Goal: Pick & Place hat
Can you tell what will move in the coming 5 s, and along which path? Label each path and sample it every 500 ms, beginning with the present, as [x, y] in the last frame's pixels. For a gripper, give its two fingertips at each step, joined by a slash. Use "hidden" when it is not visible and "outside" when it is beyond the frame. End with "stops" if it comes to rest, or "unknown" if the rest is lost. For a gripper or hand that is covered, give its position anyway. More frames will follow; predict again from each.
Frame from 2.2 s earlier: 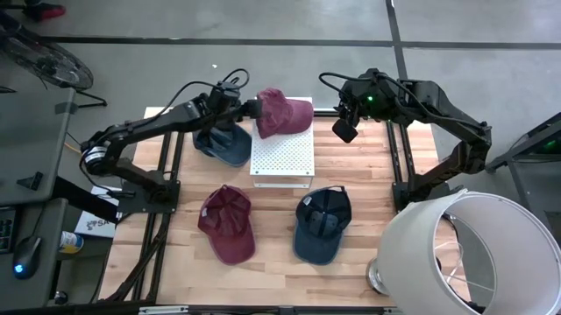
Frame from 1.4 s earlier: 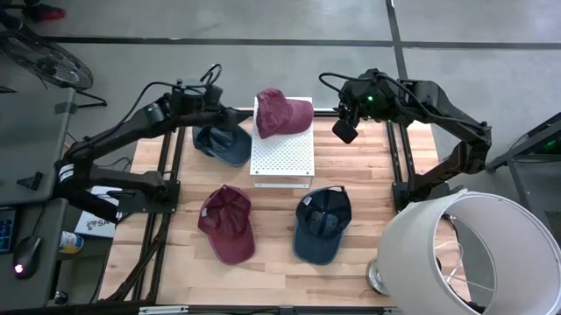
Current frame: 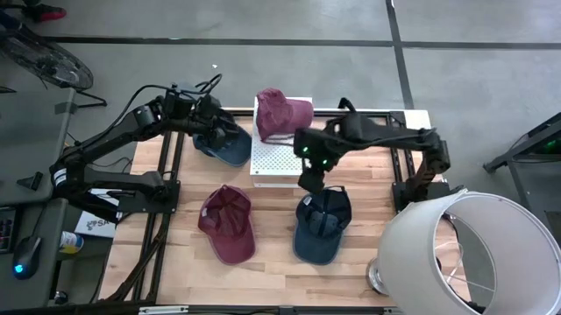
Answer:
blue baseball cap: [322, 225] [322, 225] [322, 225] [322, 225] [322, 225] [322, 225] [322, 225] [322, 225] [322, 226] [316, 222] [304, 186]
robot's right gripper: [309, 179]/[313, 170] [331, 197]/[335, 188] [340, 192]/[343, 182] [335, 194]/[336, 185] [331, 206]/[332, 196] [332, 199]/[331, 190] [331, 200]/[331, 187] [333, 192]/[333, 185] [337, 192]/[337, 192] [322, 183]/[322, 183] [308, 175]/[308, 175]

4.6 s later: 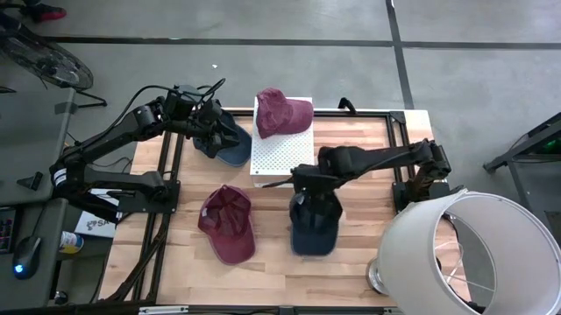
blue baseball cap: [315, 220] [302, 178] [288, 173] [275, 169] [275, 164] [277, 150] [277, 137] [279, 136] [281, 139] stops
robot's left gripper: [236, 134]/[239, 143] [236, 135]/[239, 143] [242, 135]/[242, 144] [246, 136]/[238, 151] [246, 132]/[238, 149] [247, 135]/[241, 155] [255, 127]/[256, 145] [265, 128]/[266, 143] [265, 126]/[267, 139] [266, 130]/[266, 134] [266, 132]/[266, 134]
robot's right gripper: [319, 182]/[319, 182] [307, 174]/[307, 174] [287, 162]/[287, 162] [273, 151]/[273, 151] [278, 138]/[278, 138] [276, 119]/[276, 119] [276, 104]/[276, 104] stops

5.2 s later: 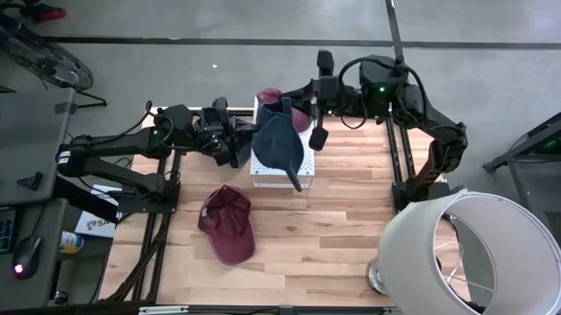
blue baseball cap: [278, 140] [272, 143] [266, 145] [265, 149] [268, 146] [266, 144] [265, 143] [267, 142] [271, 141] [273, 138] [275, 136]
robot's left gripper: [264, 129]/[265, 131] [256, 122]/[256, 124] [248, 121]/[248, 123] [253, 132]/[253, 133] [257, 129]/[257, 131] [256, 128]/[256, 129] [256, 128]/[256, 130] [257, 128]/[257, 130] [257, 128]/[257, 129] [257, 127]/[257, 129] [253, 121]/[253, 125]
robot's right gripper: [278, 99]/[278, 98] [288, 116]/[290, 103] [307, 128]/[309, 115] [293, 128]/[298, 117] [264, 142]/[269, 132] [253, 145]/[258, 134] [249, 142]/[256, 128] [251, 135]/[257, 123] [254, 132]/[257, 126] [256, 128]/[256, 127] [259, 124]/[259, 124]

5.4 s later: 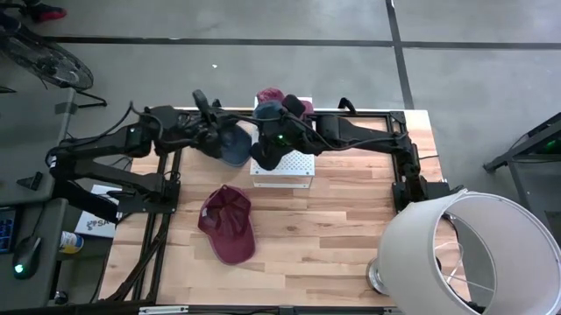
blue baseball cap: [276, 134] [277, 133] [276, 136] [274, 140] [274, 141] [274, 140] [271, 142] [270, 146] [268, 150] stops
robot's left gripper: [239, 112]/[240, 117] [228, 115]/[229, 120] [227, 120]/[228, 125] [225, 120]/[227, 125] [226, 124]/[227, 129] [226, 124]/[227, 129] [227, 124]/[228, 129] [234, 133]/[234, 138] [251, 100]/[253, 105] [251, 65]/[253, 69] [262, 62]/[264, 64]
robot's right gripper: [260, 121]/[260, 121] [267, 121]/[267, 121] [263, 123]/[263, 123] [250, 130]/[251, 130] [264, 125]/[264, 125] [267, 125]/[267, 124] [270, 130]/[271, 130] [273, 136]/[274, 136] [274, 139]/[274, 139] [273, 145]/[274, 144] [277, 142]/[278, 141]

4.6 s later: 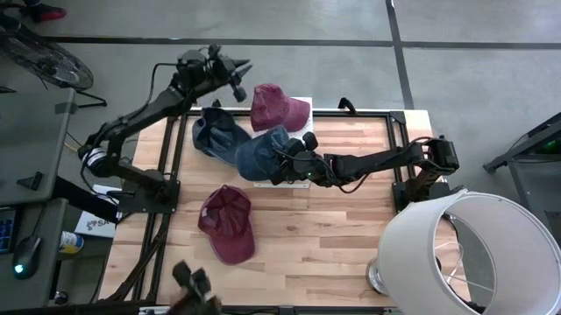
blue baseball cap: [266, 155] [269, 153] [274, 151] [275, 151] [275, 151] [277, 153] [285, 166] [299, 201] stops
robot's left gripper: [249, 60]/[252, 64] [264, 62]/[266, 65] [264, 73]/[266, 76] [265, 87]/[267, 89] [267, 92]/[268, 94] [266, 92]/[268, 95] [267, 92]/[268, 95] [266, 93]/[268, 95] [267, 94]/[269, 96] [263, 88]/[264, 91] [253, 87]/[254, 91]
robot's right gripper: [273, 145]/[274, 144] [279, 140]/[279, 140] [288, 137]/[288, 137] [289, 139]/[290, 138] [289, 139]/[291, 138] [287, 138]/[293, 134] [287, 135]/[296, 129] [280, 160]/[286, 151] [284, 171]/[289, 164] [284, 169]/[290, 162] [285, 165]/[291, 158]

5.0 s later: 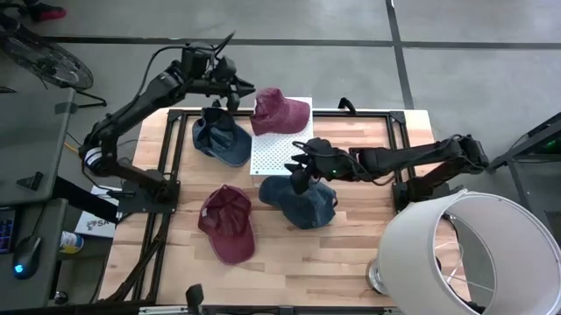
blue baseball cap: [299, 201] [299, 201] [299, 201] [299, 201] [299, 201] [299, 201] [299, 201] [299, 201] [298, 201] [297, 201] [303, 215]
robot's left gripper: [253, 87]/[254, 91] [255, 102]/[256, 106] [255, 106]/[256, 109] stops
robot's right gripper: [285, 165]/[291, 158] [287, 167]/[292, 157] [295, 195]/[304, 190] [310, 214]/[320, 210] [314, 217]/[323, 213] [311, 222]/[327, 217] [309, 222]/[326, 217] [311, 221]/[323, 217] [314, 220]/[322, 217] [316, 218]/[317, 218] [312, 223]/[313, 222]

